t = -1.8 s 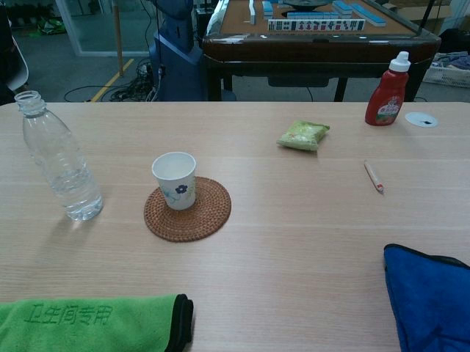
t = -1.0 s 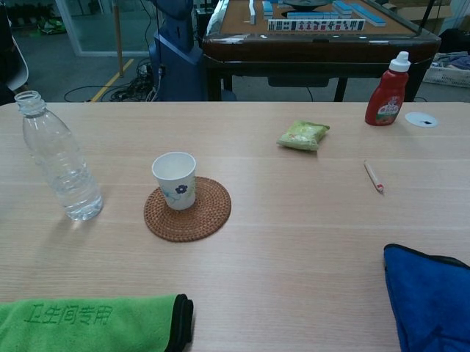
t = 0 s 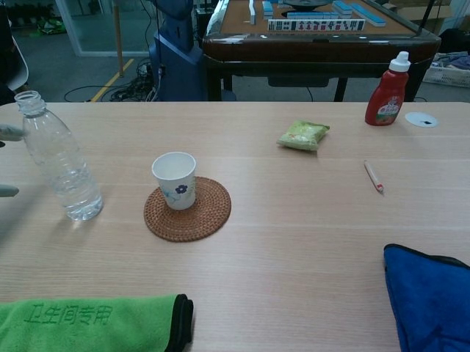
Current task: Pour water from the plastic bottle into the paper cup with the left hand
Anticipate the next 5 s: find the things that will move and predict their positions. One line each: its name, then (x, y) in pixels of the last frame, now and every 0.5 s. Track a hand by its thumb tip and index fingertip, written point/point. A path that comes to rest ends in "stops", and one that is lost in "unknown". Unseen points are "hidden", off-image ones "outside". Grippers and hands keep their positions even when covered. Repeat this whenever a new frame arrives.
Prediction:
clear plastic water bottle: (60, 159) (60, 159) (67, 159) (67, 159) (67, 160) (71, 157) (79, 148) (88, 136) (91, 136) (93, 138) (94, 141)
left robot hand: (18, 191)/(26, 133) (54, 189)/(61, 140) (80, 185)/(79, 143) (87, 183)/(87, 148) (93, 182)/(92, 158) (99, 179)/(96, 161) (106, 176)/(101, 154) (109, 166)/(104, 141) (103, 164)/(101, 134) (99, 166)/(98, 134) (94, 168)/(96, 136)

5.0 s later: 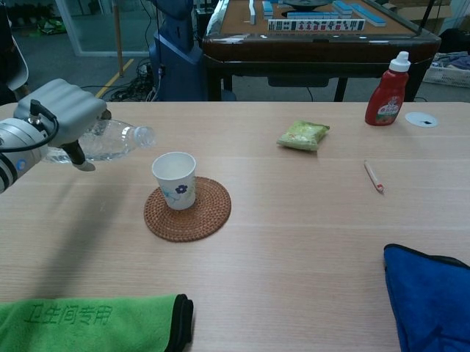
clear plastic water bottle: (94, 141) (97, 144) (100, 143) (102, 139) (100, 138) (96, 142) (94, 144) (98, 145) (107, 139) (91, 125) (65, 127)
left robot hand: (94, 169)/(95, 136) (96, 172)/(99, 138) (97, 171)/(101, 137) (96, 167)/(102, 134) (94, 166)/(101, 133) (91, 169)/(99, 136) (89, 171)/(97, 138) (95, 173)/(99, 139) (116, 166)/(112, 134) (114, 150)/(103, 125) (96, 149)/(81, 130)

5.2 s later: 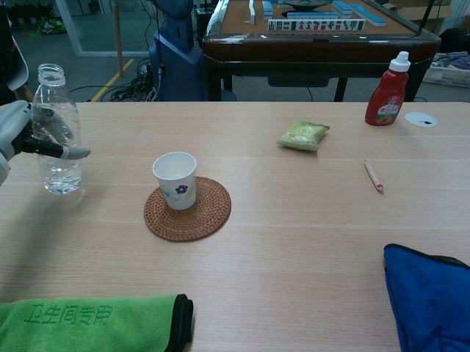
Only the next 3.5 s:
clear plastic water bottle: (57, 131) (57, 140) (61, 143) stops
left robot hand: (90, 152)/(73, 134) (85, 159)/(72, 137) (81, 164)/(68, 129) (64, 168)/(51, 122) (12, 171)/(10, 119) outside outside outside

